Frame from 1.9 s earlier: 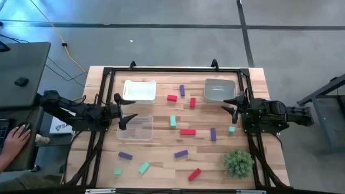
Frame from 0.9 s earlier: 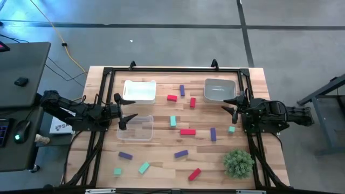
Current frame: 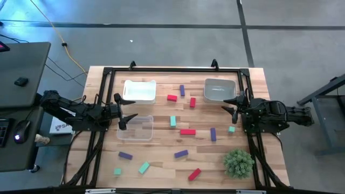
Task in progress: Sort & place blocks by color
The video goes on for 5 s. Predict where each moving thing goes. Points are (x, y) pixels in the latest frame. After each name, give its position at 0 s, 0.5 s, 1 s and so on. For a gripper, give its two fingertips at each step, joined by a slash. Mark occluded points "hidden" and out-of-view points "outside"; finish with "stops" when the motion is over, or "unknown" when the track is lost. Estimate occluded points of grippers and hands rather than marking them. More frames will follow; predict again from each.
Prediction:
robot's left gripper: (136, 103)/(138, 114) (136, 103)/(138, 114) (136, 103)/(138, 114) (136, 103)/(138, 114) (136, 103)/(138, 114) (136, 103)/(138, 114) (136, 103)/(138, 114) (136, 103)/(138, 114) (136, 102)/(136, 111) (130, 93)/(131, 99) (123, 86)/(123, 91)
robot's right gripper: (221, 106)/(223, 101) (221, 106)/(223, 101) (221, 106)/(223, 101) (221, 106)/(223, 101) (221, 106)/(223, 101) (221, 106)/(223, 101) (221, 105)/(223, 100) (221, 99)/(223, 95) (223, 95)/(224, 92) (231, 86)/(231, 84) (237, 81)/(237, 78)

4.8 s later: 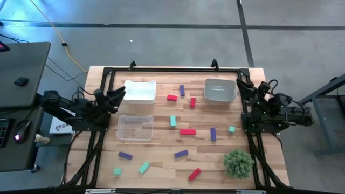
robot's left gripper: (125, 87)/(126, 92) (121, 82)/(122, 89) (122, 81)/(126, 89) (129, 88)/(133, 96) stops
robot's right gripper: (236, 82)/(236, 79) (239, 80)/(238, 78) (234, 81)/(235, 78) (226, 99)/(230, 98) (225, 118)/(229, 115) (224, 125)/(228, 120) (227, 129)/(230, 123) (228, 131)/(231, 125) (229, 132)/(231, 126) (233, 133)/(235, 126) (229, 132)/(231, 125)

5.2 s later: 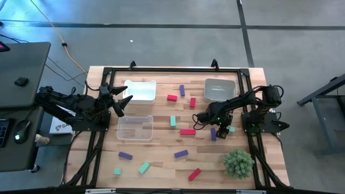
small teal cube: (231, 129) (230, 128) (229, 128) (229, 127) hidden hidden hidden hidden hidden hidden (222, 96)
robot's right gripper: (228, 132)/(230, 125) (231, 132)/(233, 126) (232, 131)/(233, 128) (226, 128)/(228, 125) (212, 112)/(215, 110) (209, 91)/(213, 89) (218, 87)/(221, 86) (221, 97)/(224, 96) (221, 96)/(224, 96) (219, 97)/(224, 96) (215, 93)/(221, 92)

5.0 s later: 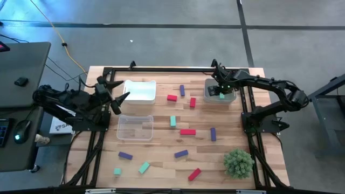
robot's left gripper: (125, 82)/(131, 93) (132, 98)/(134, 110) (135, 116)/(133, 127) (132, 129)/(131, 140) (126, 142)/(124, 153) (124, 147)/(123, 159) (125, 148)/(123, 159) (126, 150)/(124, 161) (125, 154)/(123, 161) (125, 155)/(124, 159) (126, 157)/(126, 160)
robot's right gripper: (215, 93)/(221, 92) (210, 82)/(216, 81) (208, 83)/(213, 81) (208, 84)/(213, 82) (208, 84)/(213, 82) (207, 83)/(212, 81) (207, 83)/(212, 81) (207, 83)/(212, 81) (207, 83)/(212, 81) (207, 83)/(211, 81) (202, 86)/(206, 83)

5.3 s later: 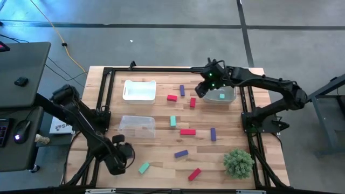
clear plastic container: (137, 127) (137, 127) (137, 127) (137, 126) (138, 121) (140, 113) (140, 112) (140, 112) (140, 112) (141, 112) (140, 116)
robot's left gripper: (127, 154)/(127, 157) (131, 141)/(132, 144) (133, 132)/(133, 135) (133, 128)/(134, 131) (134, 119)/(135, 121) (135, 116)/(136, 119) (137, 111)/(138, 114) (139, 113)/(139, 116) (138, 112)/(139, 118) (140, 115)/(141, 120) (139, 120)/(140, 124)

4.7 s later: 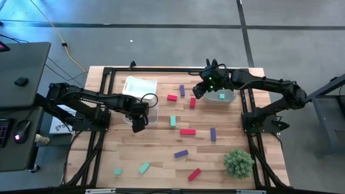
clear plastic container: (141, 112) (140, 119) stops
robot's left gripper: (140, 116)/(141, 121) (138, 123)/(140, 128) (139, 124)/(141, 128) (149, 105)/(151, 110) (148, 92)/(150, 96) (146, 86)/(148, 90) (146, 85)/(149, 91) (146, 87)/(149, 92) (146, 87)/(149, 92) (146, 87)/(149, 92) (149, 92)/(151, 97)
robot's right gripper: (194, 88)/(198, 85) (194, 88)/(198, 85) (194, 88)/(198, 85) (193, 91)/(197, 88) (193, 97)/(198, 95) (193, 110)/(197, 107) (190, 125)/(193, 118) (191, 135)/(192, 127) (191, 135)/(192, 128) (192, 135)/(192, 131) (188, 131)/(189, 128)

